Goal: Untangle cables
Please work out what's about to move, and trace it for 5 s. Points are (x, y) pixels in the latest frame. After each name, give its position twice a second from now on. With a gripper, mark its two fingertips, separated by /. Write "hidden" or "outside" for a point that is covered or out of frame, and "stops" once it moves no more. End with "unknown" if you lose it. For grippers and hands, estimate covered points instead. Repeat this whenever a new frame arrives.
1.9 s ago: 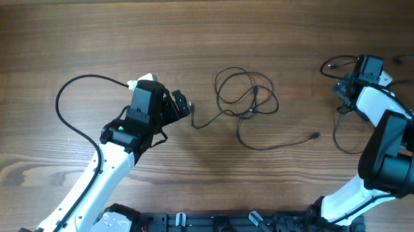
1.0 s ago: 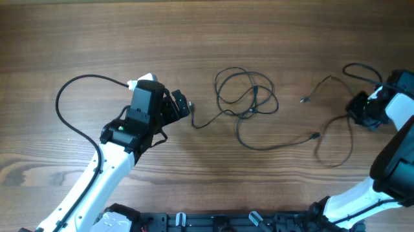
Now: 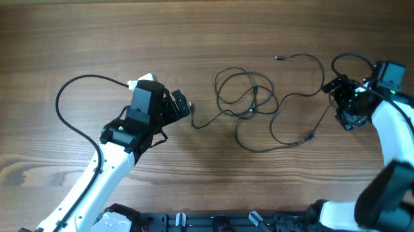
thin black cable: (310, 100) (303, 101) (314, 93) (330, 84) (295, 103) (293, 103) (406, 92) (400, 113) (397, 121) stops
robot's right gripper: (322, 88)/(336, 114) (286, 81)/(305, 100) (299, 107)/(299, 107) (343, 75)/(343, 75) (285, 95)/(311, 106) (299, 96)/(299, 96) outside outside outside (264, 72)/(290, 80) (229, 87)/(252, 77)

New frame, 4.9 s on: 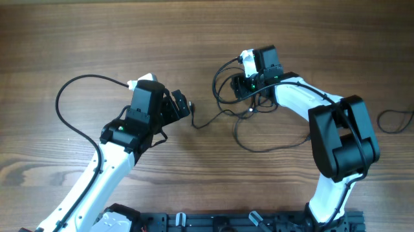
thin black cable with silver plugs: (237, 98) (237, 99) (238, 93) (245, 64) (250, 41) (233, 71) (217, 100) (217, 100) (217, 100) (217, 100) (247, 95)
thick black cable: (259, 111) (259, 111) (259, 106) (256, 79) (253, 56) (238, 82) (224, 109) stops
robot's left gripper: (156, 110)/(184, 99) (156, 110)/(184, 99) (156, 110)/(184, 99) (156, 110)/(184, 99) (156, 110)/(184, 99) (156, 110)/(184, 99) (158, 105)/(186, 93) (182, 123)/(192, 121) (174, 128)/(174, 128) (175, 129)/(175, 129) (174, 132)/(174, 132)
robot's right gripper: (232, 85)/(249, 79) (232, 95)/(252, 77) (238, 100)/(253, 85) (248, 85)/(248, 85) (281, 2)/(281, 2) (252, 41)/(256, 40) (251, 68)/(280, 73) (239, 73)/(267, 82) (204, 98)/(228, 105) (199, 110)/(204, 113) (303, 21)/(303, 21)

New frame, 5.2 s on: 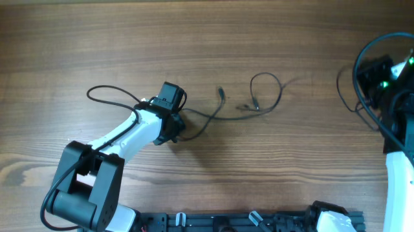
thin black cable with silver plugs: (268, 92) (267, 98) (267, 104) (267, 104) (267, 104) (318, 42) (342, 41) (366, 39) (389, 38) stops
robot's left gripper: (171, 132)/(171, 132) (163, 129)/(166, 126) (162, 129)/(168, 123) (161, 129)/(169, 122) (161, 130)/(170, 121) (160, 130)/(171, 120) (154, 134)/(176, 114) (154, 134)/(176, 114) (154, 134)/(176, 114) (154, 134)/(176, 114) (115, 132)/(130, 104)
robot's right gripper: (364, 67)/(364, 67) (296, 90)/(298, 91) (259, 97)/(279, 105) (258, 89)/(278, 96) (269, 101)/(270, 101) (325, 24)/(325, 24) outside (392, 25)/(400, 32) (405, 12)/outside (259, 85)/(283, 103) (210, 95)/(234, 99)

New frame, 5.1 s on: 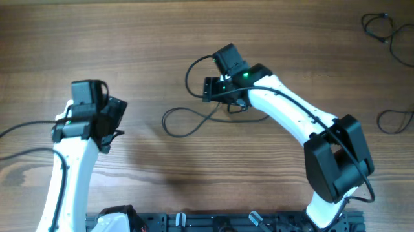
thick black cable: (223, 111) (223, 111) (262, 93) (265, 99) (264, 102) (268, 108) (307, 57) (309, 52) (309, 52) (310, 49) (313, 43)
robot's left gripper: (107, 137)/(120, 107) (93, 159)/(105, 125) stops
robot's right gripper: (205, 93)/(228, 96) (212, 100)/(216, 100) (292, 68)/(293, 69) (257, 94)/(285, 104) (237, 96)/(263, 90) (248, 109)/(249, 109) (325, 26)/(325, 26) (328, 43)/(344, 37) (311, 19)/(344, 14) (262, 38)/(278, 42) (275, 11)/(276, 11)

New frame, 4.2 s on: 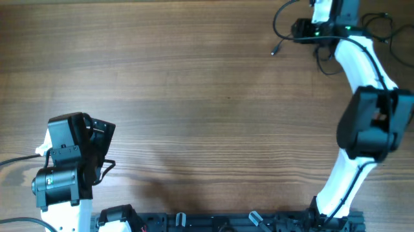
thick black cable: (309, 52) (311, 46) (314, 41) (316, 35) (320, 36) (325, 36) stops
robot's right gripper: (289, 30)/(306, 30) (268, 40)/(268, 40) outside (292, 4)/(292, 4) (298, 35)/(321, 42) (331, 29)/(367, 37) (350, 123)/(397, 127) (338, 157)/(381, 169) (329, 119)/(375, 120) (305, 117)/(345, 111) (303, 118)/(338, 117)

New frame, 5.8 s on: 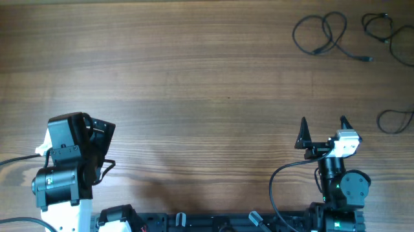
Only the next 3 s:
robot's left gripper: (93, 159)/(104, 125) (89, 165)/(100, 132) (103, 141)/(119, 125) (107, 120)/(135, 117) (108, 124)/(140, 122) stops

